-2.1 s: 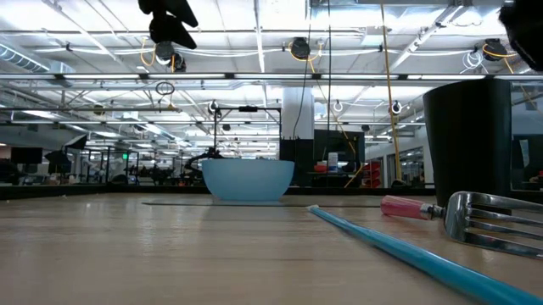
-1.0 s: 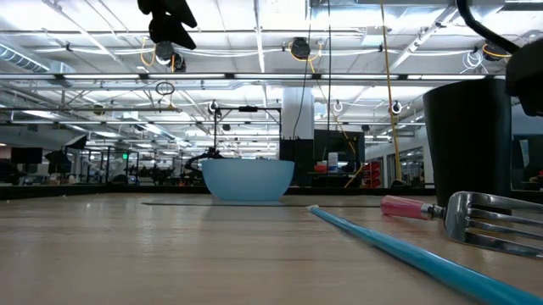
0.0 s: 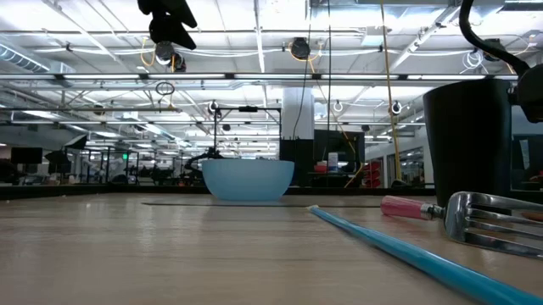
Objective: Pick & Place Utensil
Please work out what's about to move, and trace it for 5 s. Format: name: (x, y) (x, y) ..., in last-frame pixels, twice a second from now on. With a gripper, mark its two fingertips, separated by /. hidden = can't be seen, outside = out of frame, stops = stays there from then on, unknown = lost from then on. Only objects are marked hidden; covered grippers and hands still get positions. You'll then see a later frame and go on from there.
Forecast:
wooden-handled spoon: hidden hidden (540, 200) (539, 191) (538, 175) (535, 152) (533, 113) (521, 88) (506, 66) (484, 42) (453, 17)
robot's left gripper: (194, 48)/(195, 28) (195, 48)/(196, 27) (195, 48)/(196, 27) (195, 48)/(197, 27) (196, 47)/(198, 26) (201, 43)/(203, 21) (202, 43)/(204, 22) (212, 34)/(216, 10) (222, 22)/outside (249, 17)/outside (274, 14)/outside
robot's right gripper: outside outside outside outside outside outside outside outside (525, 63)/(527, 65) (479, 48)/(480, 51) (425, 18)/(426, 21)

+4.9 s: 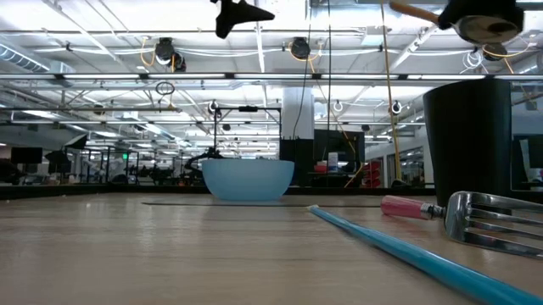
wooden-handled spoon: (462, 21) (424, 7) (399, 3) (377, 2) (370, 2) (358, 6) (352, 8) (352, 7) (352, 5) (352, 5) (349, 9)
robot's left gripper: (273, 15)/outside (275, 12)/outside outside outside outside stops
robot's right gripper: (436, 24)/(436, 26) outside/(397, 1) outside outside outside outside outside/(339, 2) outside/(340, 2) outside/(340, 2) outside/(340, 2) (339, 0)/(341, 8)

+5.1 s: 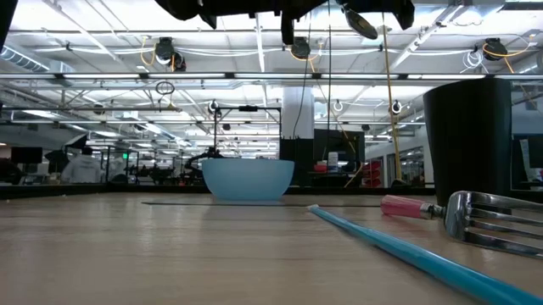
wooden-handled spoon: (348, 10) (344, 17) (333, 38) (296, 69) (267, 108) (246, 143) (240, 155) (235, 160) (235, 164) (235, 168) (240, 172)
robot's left gripper: outside outside (330, 13)/(331, 8) (302, 55)/(303, 51) (275, 97)/(277, 94) (258, 132)/(259, 129) (250, 147)/(253, 144) (247, 152)/(250, 149) (244, 153)/(248, 150) (241, 154)/(245, 152) (239, 156)/(243, 154)
robot's right gripper: (340, 4)/(343, 12) (344, 13)/(351, 30) (353, 29)/(364, 50) (361, 41)/(373, 60) (366, 42)/(377, 61) (367, 41)/(378, 60) (365, 38)/(376, 57) stops

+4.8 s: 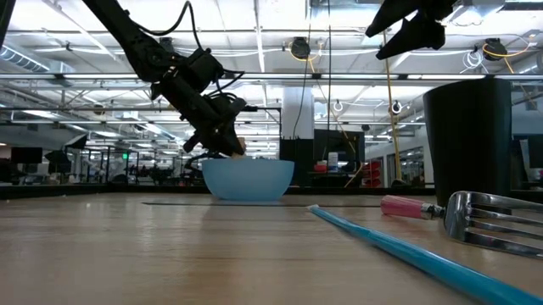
wooden-handled spoon: (236, 169) (245, 178) (250, 178) stops
robot's left gripper: (240, 155)/(244, 153) (238, 157)/(243, 154) (237, 156)/(246, 150) (254, 70)/(254, 60) (250, 7)/outside (256, 12)/outside (248, 26)/(248, 19) (194, 61)/(193, 55) (193, 47)/(191, 42) (188, 37)/(186, 31) (191, 39)/(189, 34)
robot's right gripper: (365, 36)/(376, 57) (364, 33)/(375, 55) (364, 32)/(375, 55) outside/(370, 28) outside/(396, 29) outside/(427, 26) outside outside outside outside (305, 15)/(327, 41)

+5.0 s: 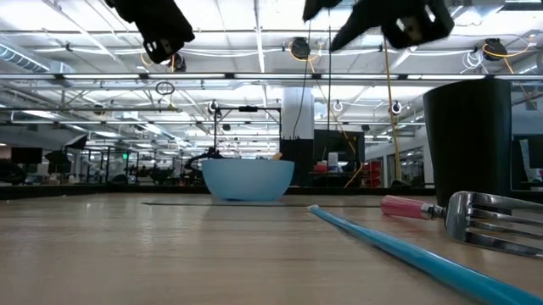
pink-handled fork: (472, 220) (472, 220) (472, 220) (472, 220) (472, 220) (472, 220) (473, 219) (467, 212) (461, 205) (415, 128) (344, 5)
robot's left gripper: (191, 39)/(189, 34) (195, 47)/(194, 42) (195, 51)/(194, 46) (194, 52)/(193, 48) (194, 52)/(193, 48) (195, 53)/(194, 49) (195, 53)/(194, 49) (196, 54)/(195, 50) (197, 52)/(196, 48) (217, 5)/outside outside
robot's right gripper: (305, 15)/(327, 41) (343, 82)/(366, 98) (372, 84)/(398, 97) (404, 128)/(420, 135) (468, 139)/(508, 148) (426, 172)/(470, 185) (453, 208)/(486, 217) (470, 213)/(472, 214) (475, 212)/(475, 212) (414, 111)/(415, 111) (327, 0)/(327, 1)

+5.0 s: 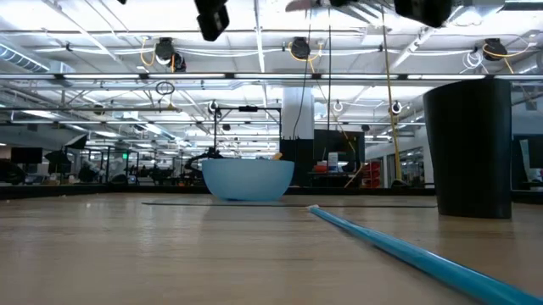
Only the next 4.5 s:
robot's right gripper: (327, 0)/(327, 1) outside outside outside outside outside stops

